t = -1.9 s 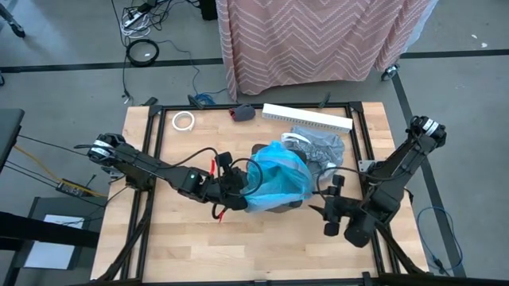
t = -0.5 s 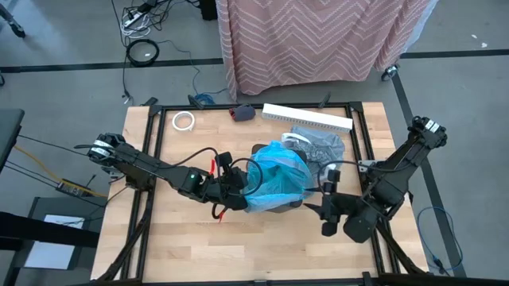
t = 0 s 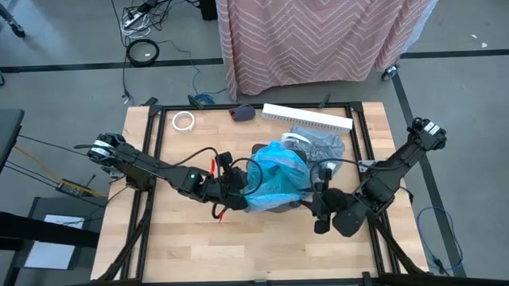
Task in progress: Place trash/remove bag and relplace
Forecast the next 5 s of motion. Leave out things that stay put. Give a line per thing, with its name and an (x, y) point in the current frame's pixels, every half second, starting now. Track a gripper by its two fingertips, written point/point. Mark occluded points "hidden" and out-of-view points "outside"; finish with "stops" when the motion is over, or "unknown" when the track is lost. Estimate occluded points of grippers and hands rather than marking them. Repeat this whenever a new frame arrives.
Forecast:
robot's right gripper: (298, 200)/(299, 190) (299, 204)/(299, 203) (300, 212)/(300, 212) (300, 206)/(300, 206) (301, 209)/(302, 200) (312, 219)/(312, 208) (305, 186)/(308, 173) (299, 175)/(303, 161) (297, 161)/(300, 152) (298, 148)/(298, 147) (299, 143)/(299, 143)

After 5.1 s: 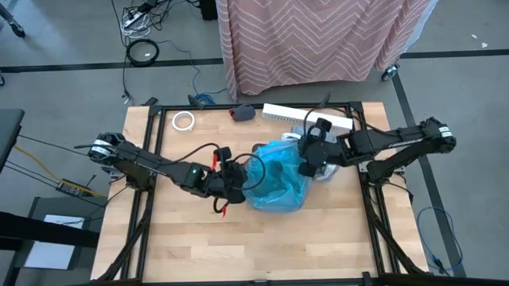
robot's left gripper: (244, 164)/(246, 170) (242, 160)/(244, 166) (238, 161)/(240, 167) (238, 162)/(241, 168) (236, 161)/(238, 167) stops
robot's right gripper: (298, 142)/(298, 142) (297, 137)/(297, 137) (289, 141)/(289, 141) (287, 145)/(287, 145) (283, 155)/(283, 155) (281, 157)/(281, 157) (281, 157)/(281, 157) (290, 158)/(290, 158) (292, 160)/(292, 160) (293, 159)/(293, 155) (297, 166)/(296, 159)

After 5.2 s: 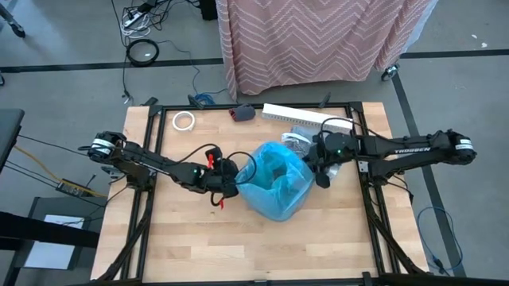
robot's left gripper: (233, 162)/(236, 167) (236, 161)/(239, 167) (234, 154)/(238, 159) (229, 147)/(232, 152) (223, 142)/(227, 148) (210, 161)/(211, 166) (190, 178)/(190, 178) (192, 193)/(192, 193) stops
robot's right gripper: (299, 169)/(298, 163) (298, 172)/(298, 167) (295, 175)/(296, 169) (298, 173)/(298, 165) (308, 171)/(309, 161) (329, 178)/(325, 168) (331, 188)/(325, 179) (327, 195)/(322, 185) stops

